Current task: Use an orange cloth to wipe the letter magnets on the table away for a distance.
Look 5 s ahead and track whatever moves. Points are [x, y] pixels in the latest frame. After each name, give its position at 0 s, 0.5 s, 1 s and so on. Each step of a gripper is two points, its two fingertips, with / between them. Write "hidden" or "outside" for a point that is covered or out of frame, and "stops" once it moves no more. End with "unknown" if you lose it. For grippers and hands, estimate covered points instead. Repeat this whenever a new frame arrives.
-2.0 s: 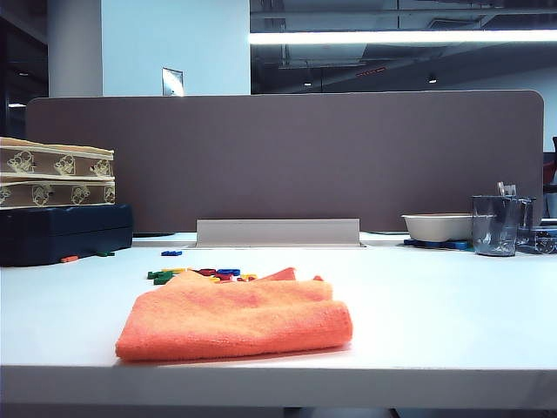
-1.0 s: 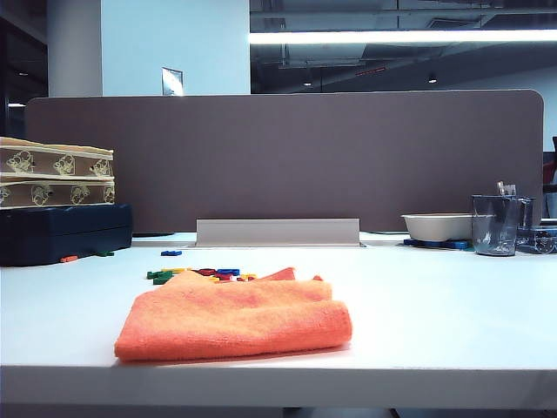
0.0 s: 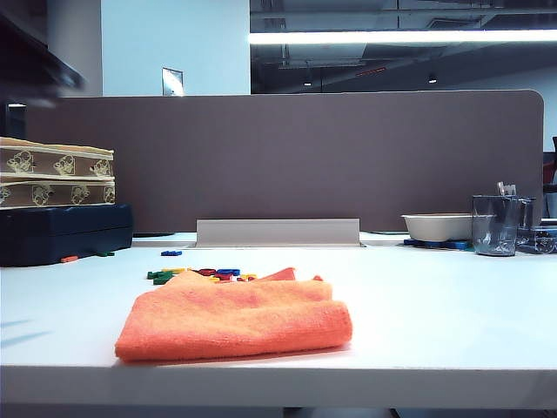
orange cloth: [233, 318] [233, 318] [233, 318] [235, 317] [246, 311] [315, 257] [323, 267] [259, 267] [203, 264] [148, 262] [106, 256]
green letter magnet: [165, 280] [165, 280] [165, 280] [165, 280] hidden [165, 280] [165, 280] [154, 280] [120, 280] [71, 281] [28, 282]
green letter magnet: [159, 274] [159, 274] [159, 274] [159, 274] hidden [159, 274] [159, 274] [152, 274] [132, 274] [85, 273] [42, 272]
yellow letter magnet: [205, 281] [205, 281] [205, 281] hidden hidden [205, 281] [205, 281] [188, 281] [142, 278] [89, 277] [45, 275]
orange letter magnet: [225, 284] [225, 284] [225, 284] [225, 284] hidden [225, 284] [225, 284] hidden hidden hidden [51, 275]
robot's left gripper: [61, 97]/[79, 87] [181, 192]/[198, 191] [203, 250]/[220, 254] [189, 286]/[215, 295] [208, 309]/[218, 313] [288, 202]/[290, 202] [302, 248]/[304, 249] [237, 262]/[238, 262] [180, 263]/[182, 263] [119, 261]/[120, 261] [79, 251]/[80, 251]

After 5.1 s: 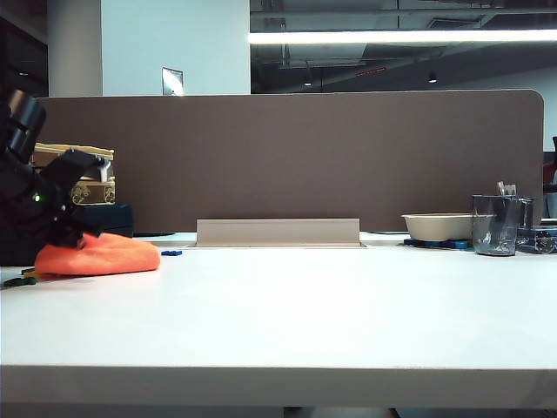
orange cloth: [98, 255] [152, 193] [233, 162] [281, 175] [251, 257] [228, 320] stops
robot's left gripper: [83, 245]/[84, 246] [139, 159]/[141, 159] [215, 131]/[217, 131] [255, 135]/[256, 135] [211, 216]/[241, 221] [202, 133]/[230, 130] [134, 52]/[162, 42] [48, 45]/[75, 35] [18, 143]/[46, 138] [24, 200]/[53, 200] outside

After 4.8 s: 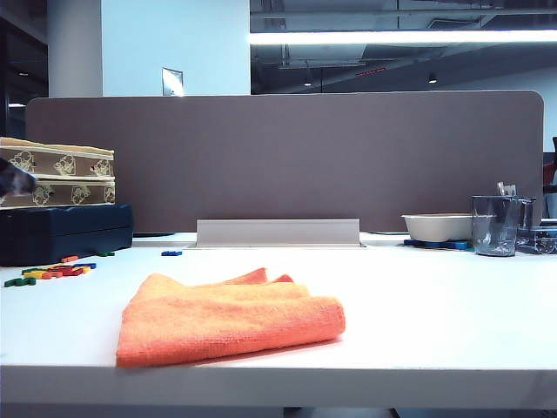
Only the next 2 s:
robot's left gripper: outside/[27, 187] outside outside outside outside

